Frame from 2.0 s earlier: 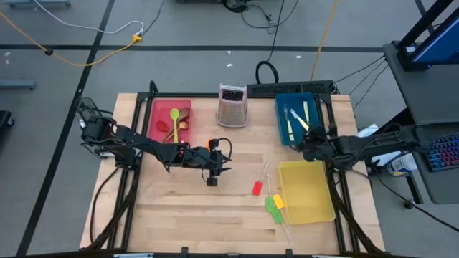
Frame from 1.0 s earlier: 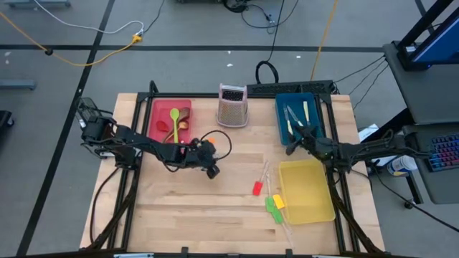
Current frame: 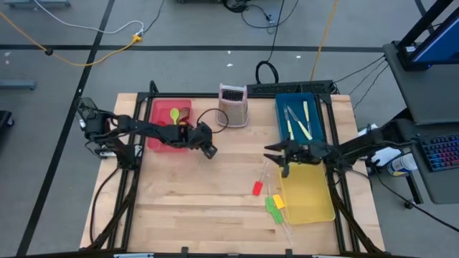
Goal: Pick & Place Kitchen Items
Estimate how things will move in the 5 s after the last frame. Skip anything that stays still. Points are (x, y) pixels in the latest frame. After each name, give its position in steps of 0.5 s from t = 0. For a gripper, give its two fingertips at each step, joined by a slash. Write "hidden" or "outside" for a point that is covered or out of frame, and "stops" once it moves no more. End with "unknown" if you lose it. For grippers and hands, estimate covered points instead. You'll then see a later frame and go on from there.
orange silicone brush: (205, 153) (206, 153) (204, 156) (203, 166) (213, 173) (212, 175) (213, 175) (214, 174) (224, 180) (262, 194) (293, 196)
robot's left gripper: (208, 140)/(212, 144) (206, 143)/(210, 147) (208, 145)/(209, 146) (212, 154)/(212, 154) (228, 171)/(228, 171) (225, 177)/(225, 178) (226, 175)/(226, 175) (227, 172)/(227, 172) (225, 170)/(225, 174) (221, 170)/(222, 174) (220, 170)/(221, 174)
robot's right gripper: (263, 154)/(264, 148) (242, 159)/(243, 153) (240, 159)/(241, 153) (241, 165)/(241, 159) (234, 168)/(236, 163) (227, 175)/(227, 169) (227, 176)/(227, 170) (227, 174)/(227, 174) (231, 180)/(231, 179) (266, 189)/(266, 189) (301, 187)/(301, 187)

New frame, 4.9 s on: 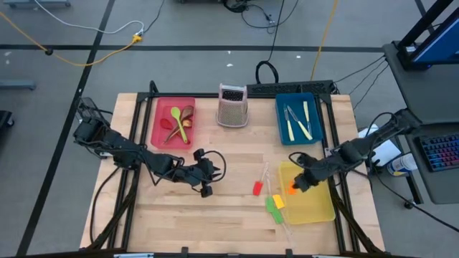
green silicone spoon with clear handle: (283, 226) (283, 226) (283, 226) (281, 229) (280, 229) (280, 229) (280, 229) (280, 230) (280, 230) (276, 230) (273, 231)
yellow silicone spatula: (283, 213) (283, 213) (283, 213) (281, 216) (280, 217) (280, 217) (280, 217) (280, 217) (280, 218) (277, 218) (273, 217)
yellow plastic tray: (306, 191) (306, 192) (306, 192) (304, 194) (302, 195) (301, 195) (301, 195) (301, 195) (302, 196) (300, 197) (298, 198)
robot's left gripper: (220, 170)/(221, 174) (221, 170)/(221, 174) (221, 168)/(222, 173) (221, 164)/(222, 169) (228, 166)/(228, 170) (236, 176)/(237, 180) (223, 176)/(223, 180) (187, 145)/(188, 150) (176, 132)/(178, 136) stops
robot's right gripper: (294, 188)/(294, 188) (311, 177)/(311, 177) (301, 183)/(301, 182) (298, 185)/(300, 184) (280, 177)/(280, 175) (266, 175)/(266, 172) (258, 173)/(258, 169) (241, 179)/(240, 168) (258, 197)/(253, 187) (257, 190)/(252, 183) (255, 183)/(255, 182)

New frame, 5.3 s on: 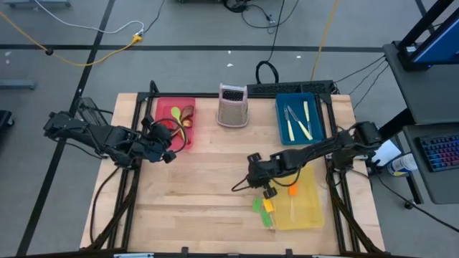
orange silicone brush: (293, 202) (293, 202) (293, 202) (293, 202) (293, 202) (293, 201) (293, 201) (293, 201) (297, 198) (300, 195) (302, 193)
red silicone spatula: hidden hidden hidden (292, 183) (291, 189) (290, 196) hidden hidden hidden hidden (290, 195)
green silicone spoon with clear handle: (273, 231) (273, 231) (273, 231) (273, 231) (273, 231) (273, 231) (273, 231) (273, 231) (271, 231) (266, 230) (253, 227)
yellow plastic tray: (297, 197) (297, 197) (297, 197) (297, 197) (297, 197) (297, 197) (297, 197) (297, 197) (300, 194) (305, 191) (309, 190)
robot's right gripper: (251, 181)/(251, 180) (255, 178)/(254, 177) (274, 172)/(274, 172) (282, 179)/(282, 179) (276, 187)/(277, 183) (255, 190)/(255, 186) (243, 201)/(242, 197) (255, 203)/(250, 194) (259, 209)/(253, 201) (267, 200)/(262, 192) (266, 196)/(261, 187)

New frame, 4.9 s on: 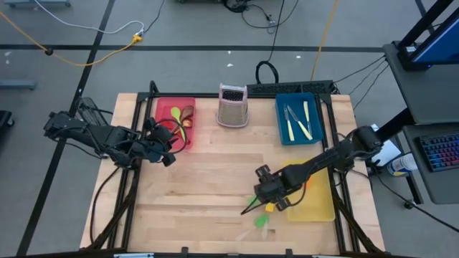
green silicone spatula: (260, 192) (260, 192) (260, 192) (260, 193) hidden hidden hidden (300, 175) hidden hidden hidden
robot's right gripper: (268, 196)/(262, 188) (252, 208)/(248, 198) (255, 202)/(252, 193) (258, 204)/(255, 198) (258, 200)/(258, 199) (250, 182)/(249, 181) (271, 165)/(271, 164) (297, 182)/(298, 182) (307, 180)/(309, 179) (306, 180)/(310, 177) (282, 186)/(283, 184)

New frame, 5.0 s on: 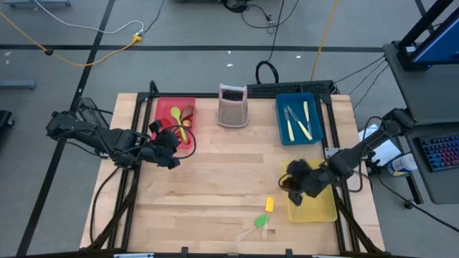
red silicone spatula: (292, 196) (292, 196) (292, 196) (292, 196) (293, 195) (289, 194) (284, 193) stops
yellow silicone spatula: (268, 218) (268, 218) (268, 218) (268, 218) (267, 214) (261, 202) (256, 195) stops
yellow plastic tray: (311, 191) (311, 191) (311, 191) (311, 191) (311, 191) (305, 194) (301, 195) stops
robot's right gripper: (282, 186)/(283, 184) (253, 197)/(253, 195) (249, 207)/(245, 199) (269, 210)/(265, 202) (272, 206)/(266, 199) (261, 194)/(257, 188) (257, 193)/(256, 192) (251, 183)/(253, 178) (251, 183)/(258, 178) (254, 189)/(262, 185) (252, 189)/(260, 187)

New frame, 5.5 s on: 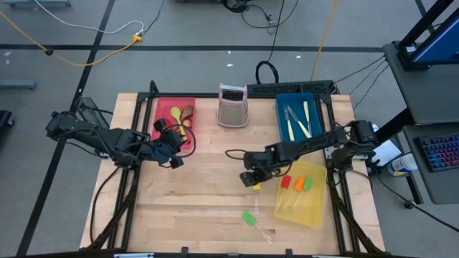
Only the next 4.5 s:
robot's left gripper: (186, 135)/(188, 140) (186, 136)/(187, 140) (186, 135)/(187, 140) (186, 135)/(187, 139) (186, 135)/(187, 140) (186, 136)/(187, 140) (186, 136)/(187, 140) (186, 136)/(187, 140) (186, 137)/(188, 141) (193, 145)/(194, 149)
robot's right gripper: (249, 186)/(255, 184) (254, 185)/(261, 183) (258, 186)/(264, 184) (251, 181)/(254, 180) (254, 179)/(258, 178) (255, 181)/(259, 180) (256, 179)/(257, 179) (254, 178)/(254, 178) (252, 180)/(252, 180) (250, 181)/(250, 181)

